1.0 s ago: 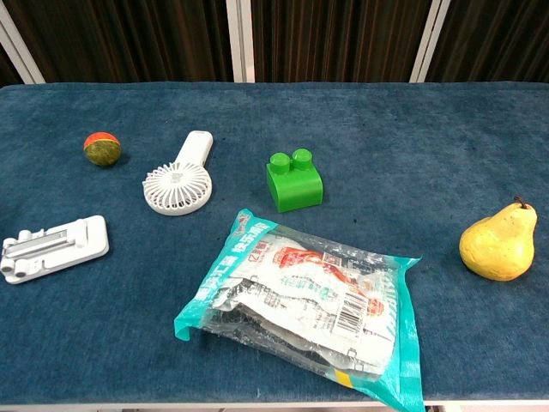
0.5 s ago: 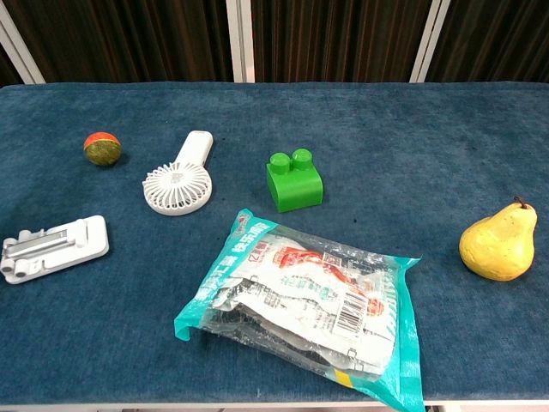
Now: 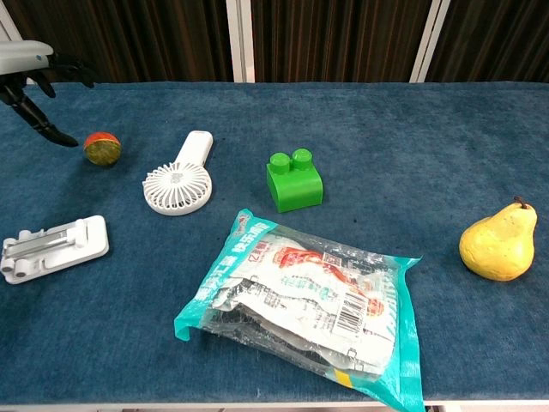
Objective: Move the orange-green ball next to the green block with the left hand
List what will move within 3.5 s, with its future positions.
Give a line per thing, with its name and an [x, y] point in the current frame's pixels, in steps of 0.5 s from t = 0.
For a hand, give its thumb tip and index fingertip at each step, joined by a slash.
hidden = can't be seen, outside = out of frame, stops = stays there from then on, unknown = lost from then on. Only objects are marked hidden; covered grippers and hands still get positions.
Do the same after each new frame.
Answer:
orange-green ball: [102, 148] [102, 148] [113, 138] [169, 120] [230, 118] [240, 128] stops
left robot hand: [76, 144]/[92, 86] [109, 175]/[129, 127] [124, 156]/[134, 129] [180, 135]/[187, 117] [243, 134]/[255, 106] [262, 141]/[286, 88] [109, 68]/[117, 18] outside

